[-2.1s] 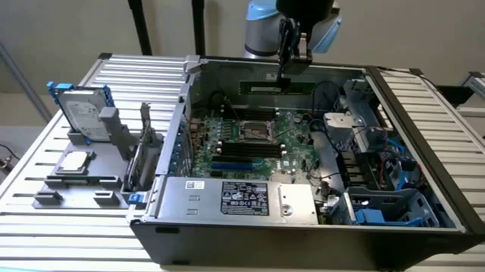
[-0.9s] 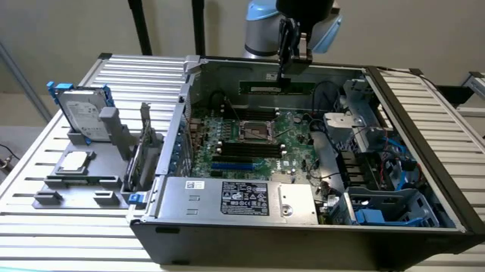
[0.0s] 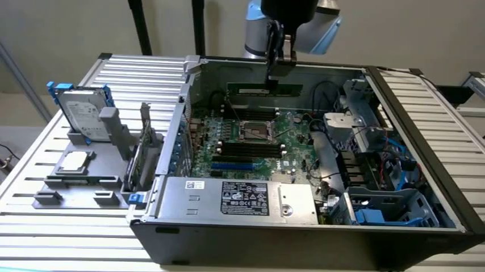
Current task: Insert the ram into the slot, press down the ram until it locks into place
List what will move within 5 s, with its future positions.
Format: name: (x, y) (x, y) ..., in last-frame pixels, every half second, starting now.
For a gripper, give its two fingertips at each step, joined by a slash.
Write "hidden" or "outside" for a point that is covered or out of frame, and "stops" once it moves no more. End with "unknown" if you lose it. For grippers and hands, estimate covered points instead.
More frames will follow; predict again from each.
green RAM stick: (264, 90) (260, 93) (256, 97) (254, 100) (254, 104) (253, 108) (253, 112) (253, 115) (252, 117) (252, 120) (252, 123)
gripper: (273, 80)/(273, 81) (264, 83)/(264, 83) (263, 86)/(263, 87) (263, 90)/(263, 91) (262, 94)/(262, 94) (261, 97)/(261, 98) (260, 101)/(260, 102) (260, 104)/(260, 105) (259, 108)/(259, 108) (258, 111)/(258, 112) (258, 114)/(258, 114)

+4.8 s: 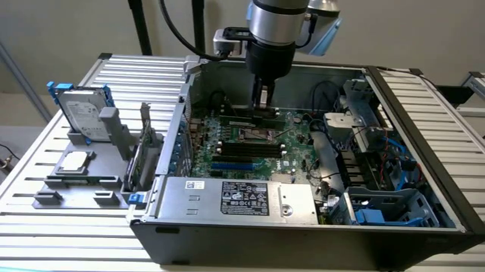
green RAM stick: (252, 122) (252, 125) (252, 127) (252, 130) (252, 132) (252, 135) (252, 137) (252, 140) (252, 141) stops
gripper: (258, 113)/(258, 113) (259, 115)/(259, 116) (259, 117)/(259, 118) (258, 119)/(258, 120) (257, 122)/(257, 123) (257, 125)/(257, 125) (257, 127)/(257, 127) (257, 128)/(257, 129) (257, 130)/(257, 130) (257, 132)/(257, 132) (257, 134)/(257, 134)

